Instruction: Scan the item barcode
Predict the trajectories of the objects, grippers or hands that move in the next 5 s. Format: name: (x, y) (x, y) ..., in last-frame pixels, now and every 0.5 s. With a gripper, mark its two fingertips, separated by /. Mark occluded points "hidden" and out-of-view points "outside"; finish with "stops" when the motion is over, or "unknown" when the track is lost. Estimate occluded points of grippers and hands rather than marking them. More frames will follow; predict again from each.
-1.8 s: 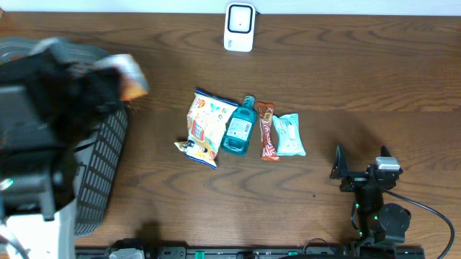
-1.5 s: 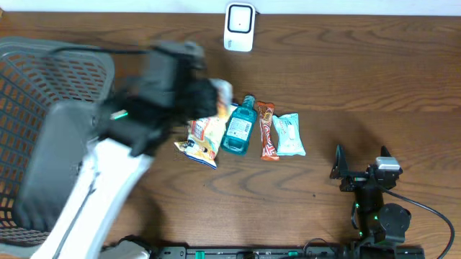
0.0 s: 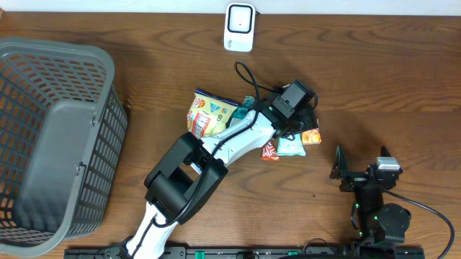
robot's left gripper: (298, 125)/(317, 119) (282, 103)/(317, 99) (217, 72)/(253, 65) (102, 17)/(144, 4) (48, 42)/(103, 32) outside/(92, 227) outside (45, 205)/(109, 228) (55, 185)/(112, 200) (90, 153)/(131, 158) (126, 145)/(164, 157)
robot's right gripper: (340, 145)/(379, 146) (340, 145)/(379, 146) (340, 145)/(379, 146) (340, 145)/(379, 146) (340, 145)/(379, 146) (340, 145)/(379, 146) (339, 145)/(378, 146) (304, 162)/(323, 156) (292, 180)/(302, 169) (315, 149)/(327, 153) (315, 128)/(315, 128)

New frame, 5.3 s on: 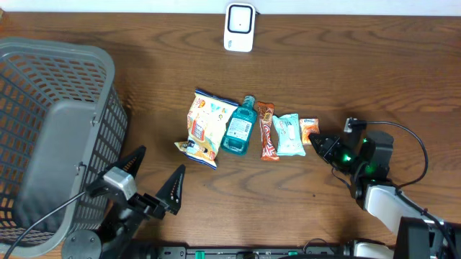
grey plastic basket: (55, 141) (55, 141) (55, 141) (55, 141) (54, 141) (50, 143) (45, 144) stops
robot's left gripper: (145, 147)/(182, 165) (142, 146)/(180, 163) (137, 148)/(176, 160) (140, 144)/(179, 161) (146, 135)/(181, 141) (91, 142)/(131, 127) (120, 121)/(161, 124) (143, 117)/(184, 137) (145, 140)/(184, 159) (152, 153)/(188, 170) (152, 156)/(188, 171)
robot's right gripper: (309, 136)/(309, 136) (314, 127)/(314, 127) (305, 136)/(305, 136) (315, 124)/(318, 125) (320, 143)/(324, 146) (319, 147)/(324, 151) (317, 148)/(325, 152) (316, 145)/(330, 151) (321, 133)/(335, 140) (308, 129)/(321, 136) (309, 126)/(310, 126)

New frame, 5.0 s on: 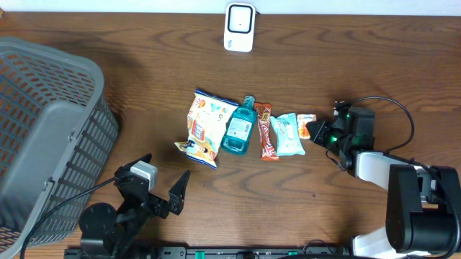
small orange tissue packet: (307, 127) (319, 126) (315, 132) (316, 129) (303, 136) (291, 134) (277, 95) (264, 56) (256, 32) hidden hidden
robot's left gripper: (152, 156)/(188, 171) (156, 175)/(190, 188) (158, 191)/(190, 201) stops
robot's right gripper: (309, 126)/(310, 126) (321, 124)/(321, 124) (316, 129)/(316, 129) (317, 126)/(317, 126) (309, 131)/(309, 131) (290, 135)/(290, 135) (274, 121)/(274, 121) (267, 69)/(267, 69) (250, 11)/(250, 11) (252, 15)/(252, 15) (278, 26)/(278, 26)

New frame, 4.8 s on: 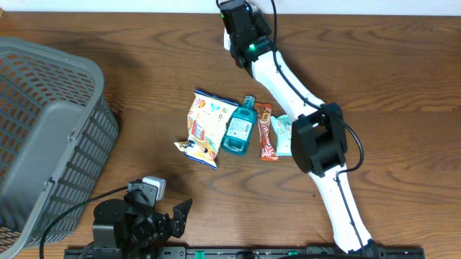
robot's right gripper: (258, 15)/(258, 15) (349, 29)/(349, 29) outside outside (419, 50)/(454, 73) (307, 77)/(347, 81) (275, 124)/(311, 118) (277, 135)/(306, 127) (284, 135)/(305, 128) (299, 144)/(299, 144) (272, 145)/(272, 145)

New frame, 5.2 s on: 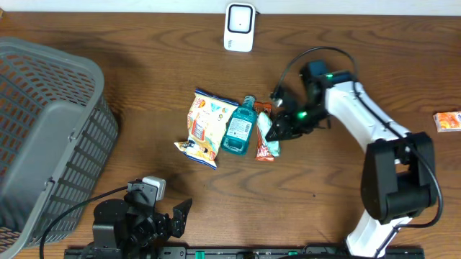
light teal wipes pack: (269, 135) (255, 126) (254, 125) (254, 127) (258, 121) (260, 99) (251, 65) (241, 28) (261, 26) (303, 47) (399, 86)
robot's right gripper: (267, 138)/(267, 138) (254, 133)/(254, 133) (253, 133)/(253, 133) (253, 132)/(253, 132) (259, 125)/(259, 125) (260, 108)/(260, 108) (246, 61)/(246, 61) (238, 15)/(238, 15) (235, 16)/(235, 16) (297, 44)/(297, 44) (414, 80)/(414, 80)

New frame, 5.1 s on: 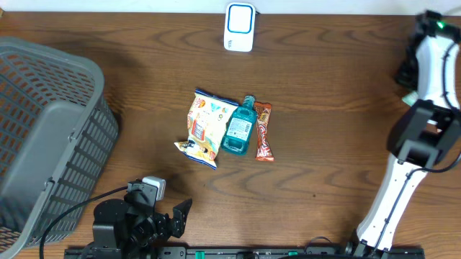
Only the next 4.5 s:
light teal wipes pack: (421, 94) (425, 100) (429, 105) (433, 111) stops
robot's right gripper: (422, 89)/(422, 89) (422, 91)/(452, 112) (439, 31)/outside (404, 4)/(445, 32) (428, 32)/outside (384, 70)/(427, 95) (315, 116)/(353, 130) (289, 145)/(326, 152) (262, 141)/(298, 143) (250, 142)/(279, 138)

